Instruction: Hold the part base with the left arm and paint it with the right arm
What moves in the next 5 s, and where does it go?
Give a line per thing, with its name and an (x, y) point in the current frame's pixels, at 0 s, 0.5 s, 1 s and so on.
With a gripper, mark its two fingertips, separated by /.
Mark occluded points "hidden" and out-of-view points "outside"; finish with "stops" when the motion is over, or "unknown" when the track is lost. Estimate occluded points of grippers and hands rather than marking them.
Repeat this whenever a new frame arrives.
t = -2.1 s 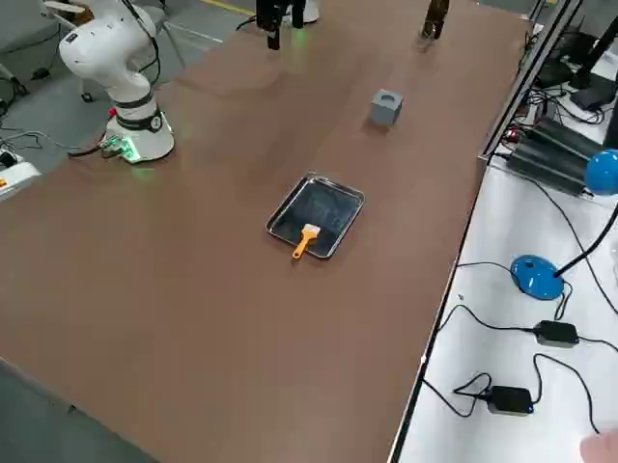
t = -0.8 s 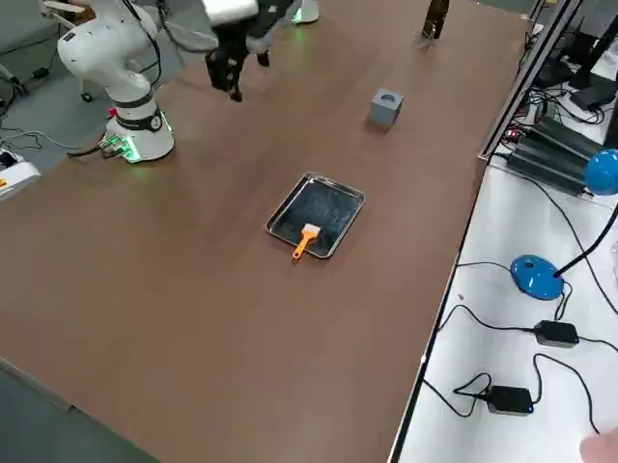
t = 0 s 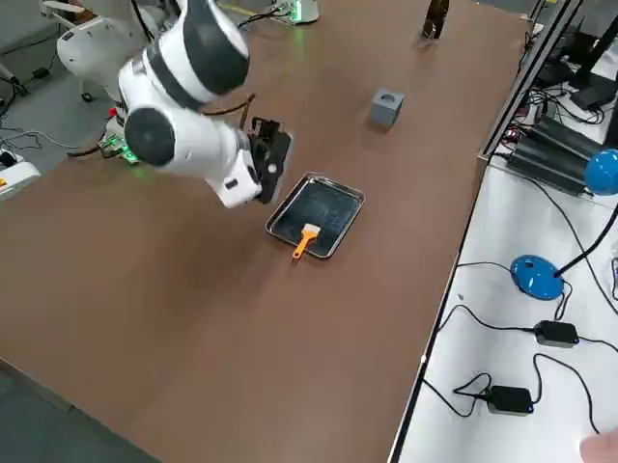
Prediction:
robot's left gripper: outside (417, 8)/(417, 8) (409, 38)/(409, 38) (401, 59)/(402, 59) (391, 81)/(391, 81) (393, 82)/(393, 82) (394, 86)/(394, 86) stops
robot's right gripper: (268, 181)/(280, 141) (273, 217)/(284, 184) (286, 251)/(300, 223) (290, 264)/(302, 237) (296, 265)/(306, 237) (302, 261)/(308, 235) (301, 261)/(305, 239) (301, 254)/(303, 245) (301, 250)/(301, 248) (299, 243)/(300, 241) (297, 228)/(298, 227)

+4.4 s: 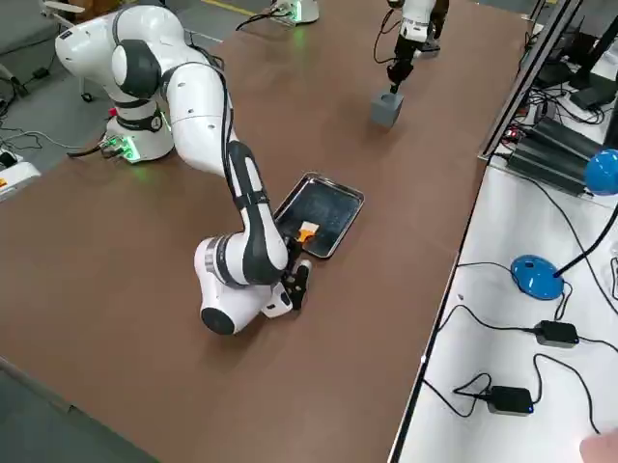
orange paint brush: (303, 238) hidden hidden hidden hidden (315, 214) (321, 203) (328, 192) (334, 180) (328, 197) (321, 213)
robot's right gripper: (300, 245)/(300, 243) (297, 233)/(297, 231) (305, 211)/(307, 209) (328, 191)/(330, 190) (323, 204)/(323, 203) (322, 203)/(323, 202) (327, 201)/(328, 201) (342, 173)/(342, 172) (339, 172)/(340, 172) (322, 207)/(323, 206) (314, 222)/(314, 220)

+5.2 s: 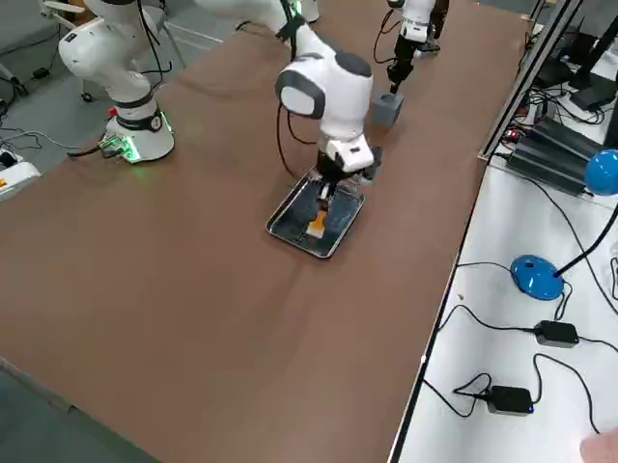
robot's right gripper: (326, 207)/(327, 206) (374, 154)/(374, 152) (402, 149)/(402, 148) (407, 149)/(406, 148) (403, 137)/(402, 136) (392, 133)/(391, 133) (390, 129)/(388, 128) (379, 128)/(378, 127) (369, 123)/(367, 123) (360, 118)/(358, 117) (361, 120)/(360, 119)

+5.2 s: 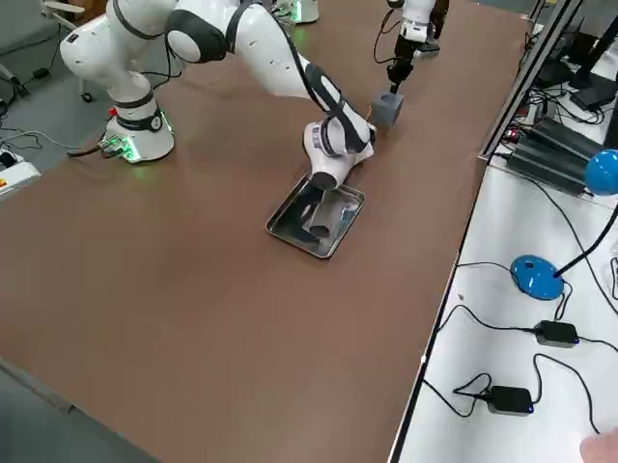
orange paint brush: hidden hidden hidden (409, 136) hidden hidden hidden (304, 231) (301, 235) (298, 240) (298, 240)
robot's right gripper: (365, 123)/(364, 123) (379, 123)/(378, 122) (394, 120)/(393, 120) (405, 137)/(404, 136) (393, 155)/(392, 153) (347, 186)/(347, 184) (316, 215)/(317, 213) (300, 230)/(301, 228) (296, 235)/(297, 233) (296, 241)/(297, 239) (292, 248)/(294, 244)

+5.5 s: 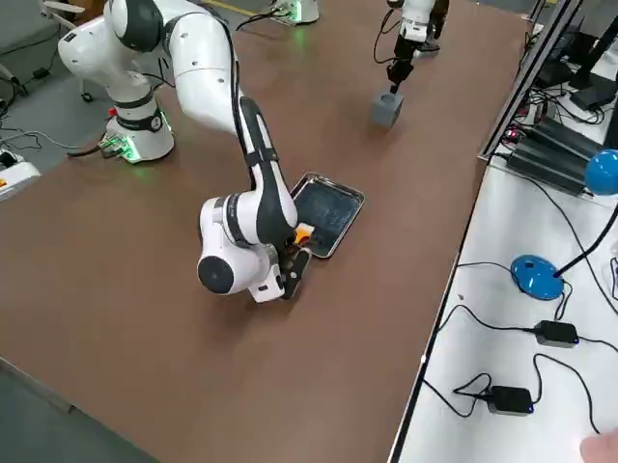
robot's left gripper: (394, 90)/(394, 90) (394, 90)/(394, 90) (394, 90)/(394, 90) (394, 90)/(394, 90) (394, 90)/(394, 90) (393, 90)/(394, 90) (393, 90)/(394, 90) (400, 81)/(400, 81) (415, 39)/(421, 36) outside outside
robot's right gripper: (291, 251)/(294, 244) (290, 253)/(295, 242) (277, 271)/(287, 240) (263, 265)/(275, 230) (269, 204)/(289, 170) (282, 116)/(308, 92) (278, 68)/(305, 49) (270, 94)/(295, 75) (268, 83)/(293, 64) stops

